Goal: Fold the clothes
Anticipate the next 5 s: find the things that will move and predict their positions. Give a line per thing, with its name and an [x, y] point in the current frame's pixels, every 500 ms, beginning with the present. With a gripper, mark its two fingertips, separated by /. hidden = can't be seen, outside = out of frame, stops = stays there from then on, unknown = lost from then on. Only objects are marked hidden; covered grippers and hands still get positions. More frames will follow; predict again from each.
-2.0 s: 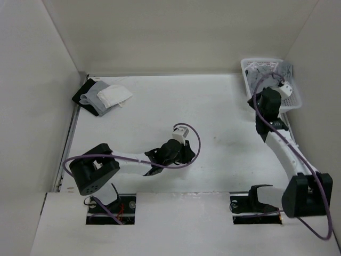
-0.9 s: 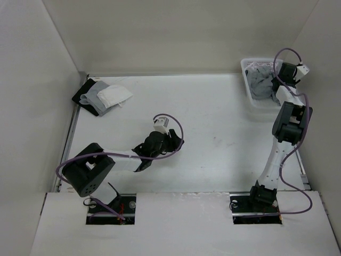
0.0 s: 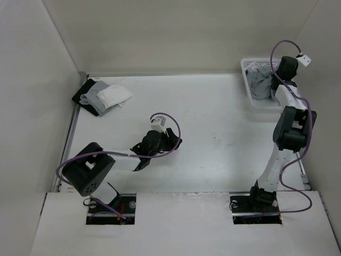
grey tank top: [267, 83] [246, 105] [217, 139] [181, 147] [192, 117] [191, 124] [190, 131] [189, 137] [190, 136] [190, 134] [191, 133]
robot's left gripper: [175, 139]/[182, 139] [166, 131]/[173, 130] [143, 121]/[149, 119] [142, 126]/[148, 123] [139, 125]/[145, 122] [122, 132]/[128, 128] [143, 158]/[148, 156] [151, 171]/[156, 169] [151, 170]/[155, 169] [148, 154]/[150, 153] [141, 138]/[143, 137]
robot's right gripper: [282, 75]/[282, 75] [261, 37]/[261, 37] [238, 49]/[238, 49] [199, 76]/[199, 76] [189, 74]/[189, 74] [169, 153]/[176, 150] [198, 145]/[200, 145] [199, 143]/[201, 143] [199, 140]/[203, 141] [218, 133]/[223, 136] [218, 124]/[218, 124]

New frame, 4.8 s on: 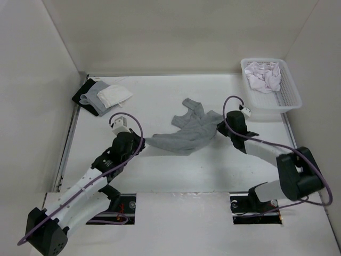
grey tank top: [190, 132] [193, 135] [188, 140] [186, 140] [186, 141] [186, 141] [186, 141] [186, 124] [186, 109] [175, 122] [166, 67]
robot's left gripper: [142, 139]/[144, 138] [127, 122]/[128, 121] [130, 132]/[131, 131] [123, 137]/[124, 136] [125, 139]/[126, 138] [127, 139]/[128, 137] [128, 138]/[129, 137] [129, 136]/[130, 135] [95, 88]/[96, 87] [63, 67]/[64, 66] [115, 59]/[117, 58]
robot's right gripper: [218, 125]/[218, 125] [214, 113]/[214, 113] [208, 130]/[213, 132] [210, 151]/[212, 152] [212, 157]/[216, 159] [213, 158]/[215, 159] [213, 157]/[213, 157] [213, 148]/[213, 148] [283, 87]/[283, 87] [264, 53]/[264, 53] [212, 33]/[212, 33]

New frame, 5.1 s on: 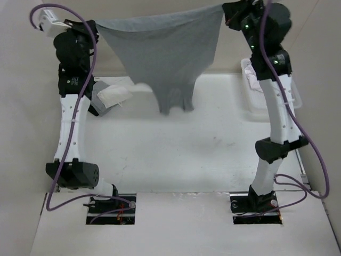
grey tank top: [164, 52] [169, 74] [170, 125] [169, 129] [170, 108] [173, 99] [173, 100] [173, 100] [172, 101] [171, 101] [173, 108]
robot's left gripper: [92, 22]/[93, 20] [103, 76]/[104, 75] [119, 141]/[120, 140] [117, 136]/[118, 135] [125, 69]/[126, 67] [124, 107]/[127, 103] [127, 123]/[131, 117] [131, 119]/[132, 118] [130, 122]/[131, 121] [130, 122]/[131, 121] [122, 106]/[123, 105]
robot's right gripper: [225, 3]/[225, 3] [226, 77]/[226, 77] [206, 167]/[206, 167] [205, 153]/[205, 153] [213, 74]/[213, 74] [214, 97]/[215, 98] [209, 124]/[211, 125] [210, 125]/[214, 128] [209, 122]/[213, 126] [210, 122]/[210, 122] [222, 114]/[222, 114]

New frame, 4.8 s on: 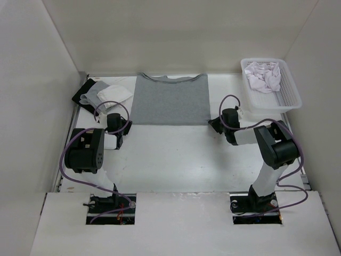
grey tank top: [171, 101] [175, 118] [164, 155] [169, 146] [175, 133] [175, 137] [176, 139] [177, 139] [186, 138] stops
robot's left gripper: [130, 122]/[131, 121] [111, 102]/[112, 101] [115, 108]/[116, 107] [131, 98]/[131, 97] [126, 122]/[126, 121] [125, 140]/[126, 138] [136, 145]/[138, 142] [143, 134]/[145, 132] [149, 134]/[152, 132] [144, 128]/[146, 126] [147, 134]/[150, 132]
robot's right gripper: [210, 121]/[210, 121] [235, 110]/[235, 110] [221, 119]/[221, 119] [215, 93]/[215, 93] [222, 119]/[222, 119] [225, 143]/[225, 143] [219, 139]/[224, 144] [212, 136]/[212, 136] [226, 117]/[226, 117] [176, 131]/[178, 131] [185, 134]/[185, 134]

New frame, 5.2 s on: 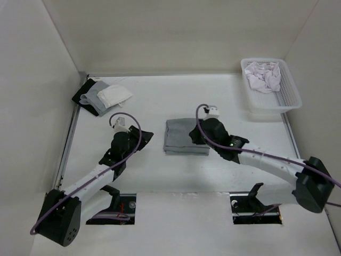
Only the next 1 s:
robot's left gripper: [149, 135]/[152, 133] [149, 141]/[156, 138] [149, 139]/[157, 136]
robot's right gripper: [189, 134]/[189, 134] [224, 136]/[230, 138] [226, 135]/[233, 139]

